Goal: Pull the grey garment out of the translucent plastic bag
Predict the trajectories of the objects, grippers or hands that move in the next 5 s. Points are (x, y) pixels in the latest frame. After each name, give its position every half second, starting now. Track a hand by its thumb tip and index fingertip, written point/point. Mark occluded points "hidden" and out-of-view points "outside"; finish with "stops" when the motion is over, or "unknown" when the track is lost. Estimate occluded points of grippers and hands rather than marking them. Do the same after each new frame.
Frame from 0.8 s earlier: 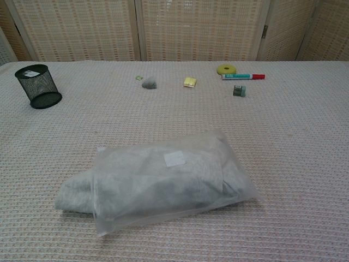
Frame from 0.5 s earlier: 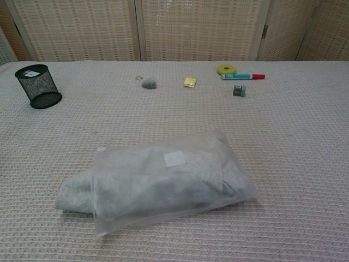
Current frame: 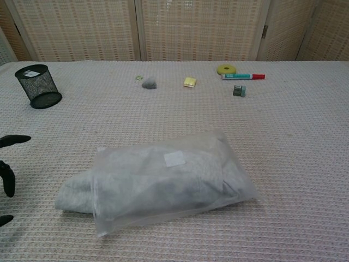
grey garment: (158, 182) (158, 182) (158, 182) (159, 181) (159, 181) (158, 182) (156, 181) (155, 180) (155, 179) (156, 177) (134, 165)
translucent plastic bag: (170, 181) (170, 181) (170, 181) (170, 180) (171, 180) (170, 181) (168, 180) (167, 179) (166, 178) (168, 177) (218, 156)
left robot hand: (13, 217)/(11, 196) (56, 223)/(56, 199) (86, 218)/(87, 199) (91, 207)/(89, 197) (90, 206)/(88, 200) (89, 208)/(86, 202) (87, 200)/(84, 195) (86, 196)/(83, 191) (86, 194)/(83, 188) (83, 189)/(80, 183) (50, 149)/(46, 143)
right robot hand: outside outside outside outside outside (310, 200)/(302, 175) (272, 207)/(272, 188) (254, 210)/(256, 192) (247, 195)/(250, 190) (250, 192)/(254, 188) (298, 145)/(302, 140)

